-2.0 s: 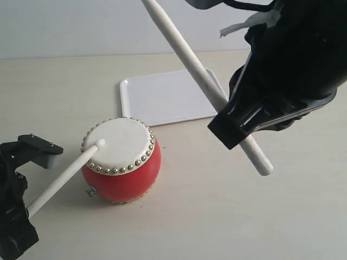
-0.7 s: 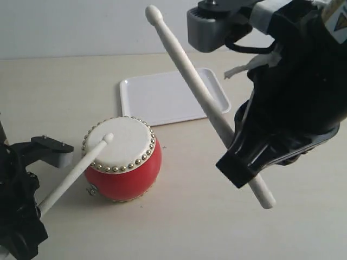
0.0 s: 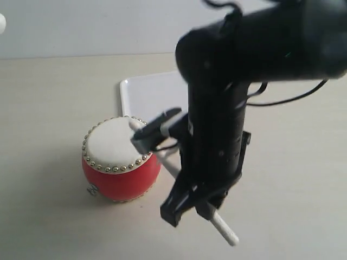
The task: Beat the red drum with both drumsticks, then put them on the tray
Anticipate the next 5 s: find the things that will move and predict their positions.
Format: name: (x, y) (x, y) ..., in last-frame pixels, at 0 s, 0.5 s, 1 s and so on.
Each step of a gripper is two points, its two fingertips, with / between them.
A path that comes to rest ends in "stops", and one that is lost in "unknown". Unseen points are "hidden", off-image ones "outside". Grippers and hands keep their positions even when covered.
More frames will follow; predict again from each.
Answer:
white wooden drumstick: (184, 183) (207, 125) (235, 83) (226, 67) (200, 64) (184, 69) (178, 75) (172, 81) (172, 81) (173, 82) (176, 80)
white wooden drumstick: (1, 24) (12, 87) (21, 138) hidden hidden hidden hidden hidden hidden hidden hidden
robot's left gripper: outside (11, 253)/outside outside outside outside outside outside stops
robot's right gripper: (202, 218)/(209, 209) (211, 116)/(222, 107) (244, 139)/(253, 131) (241, 103)/(247, 97) (216, 74)/(216, 67) (216, 78)/(215, 70) (206, 82)/(205, 75) (196, 92)/(195, 86) (198, 86)/(197, 80) stops

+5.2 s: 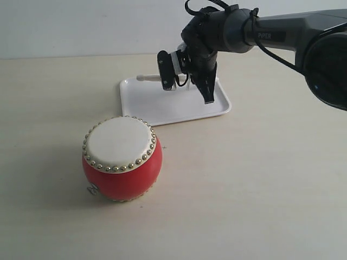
white wooden drumstick: (177, 79) (169, 83) (171, 85) (169, 91) (173, 95) (173, 97) (173, 99) (173, 99) hidden hidden hidden
white wooden drumstick: hidden hidden hidden hidden hidden hidden hidden (51, 110) (58, 113) (67, 117) (71, 115)
robot's left gripper: outside outside outside outside outside outside outside (91, 186)/(97, 190) (114, 189)/(119, 195) (116, 195)/(120, 203) (117, 194)/(121, 201)
robot's right gripper: (201, 83)/(200, 77) (194, 85)/(192, 79) (196, 88)/(194, 82) (194, 96)/(193, 88) (194, 96)/(192, 88) (199, 90)/(199, 77) (239, 62)/(239, 61) (213, 66)/(213, 66) (86, 130)/(106, 114) (54, 122)/(86, 104) (39, 151)/(70, 129)

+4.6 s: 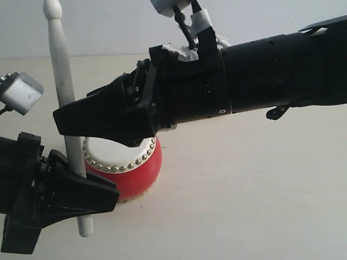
white wooden drumstick: (69, 118) (72, 115) (75, 112) (151, 57) (181, 41) (176, 57) (175, 72) (173, 79) (172, 82) (171, 85) (172, 86)
robot's left gripper: (116, 195)/(120, 203) (117, 194)/(121, 201) (116, 187)/(123, 203) (91, 161)/(95, 167) (8, 155)/(8, 155) outside outside stops
robot's right gripper: (53, 123)/(85, 105) (42, 151)/(70, 131) (51, 146)/(60, 139) (154, 35)/(162, 33) (187, 51)/(191, 44) (190, 74)/(189, 67) (182, 80)/(181, 73) (179, 85)/(178, 79) (178, 88)/(178, 81) (177, 91)/(177, 84) (178, 92)/(178, 85)

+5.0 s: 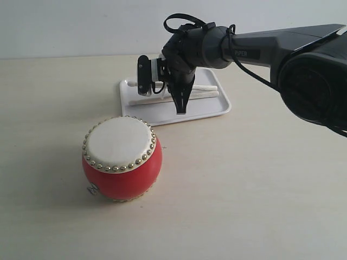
robot's right gripper: (178, 92)/(178, 85) (179, 95)/(178, 83) (179, 94)/(179, 82) (228, 68)/(228, 68) (288, 69)/(288, 68) outside outside stops

